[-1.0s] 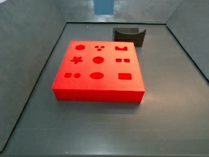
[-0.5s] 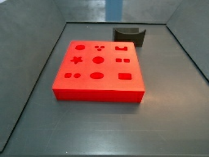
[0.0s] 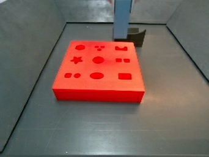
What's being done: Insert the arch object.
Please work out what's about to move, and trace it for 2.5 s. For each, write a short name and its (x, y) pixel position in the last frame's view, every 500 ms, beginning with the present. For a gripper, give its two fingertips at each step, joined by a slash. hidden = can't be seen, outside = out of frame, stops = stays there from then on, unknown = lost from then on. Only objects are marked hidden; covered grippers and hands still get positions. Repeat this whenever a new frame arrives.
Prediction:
blue arch block: (122, 19) (127, 27) (124, 31) (123, 34) (123, 37) (125, 45)
gripper: (129, 13)/(115, 14) (133, 23)/(121, 23) (130, 27)/(118, 27) (129, 30)/(117, 30) (129, 34)/(118, 34) (130, 42)/(119, 41)

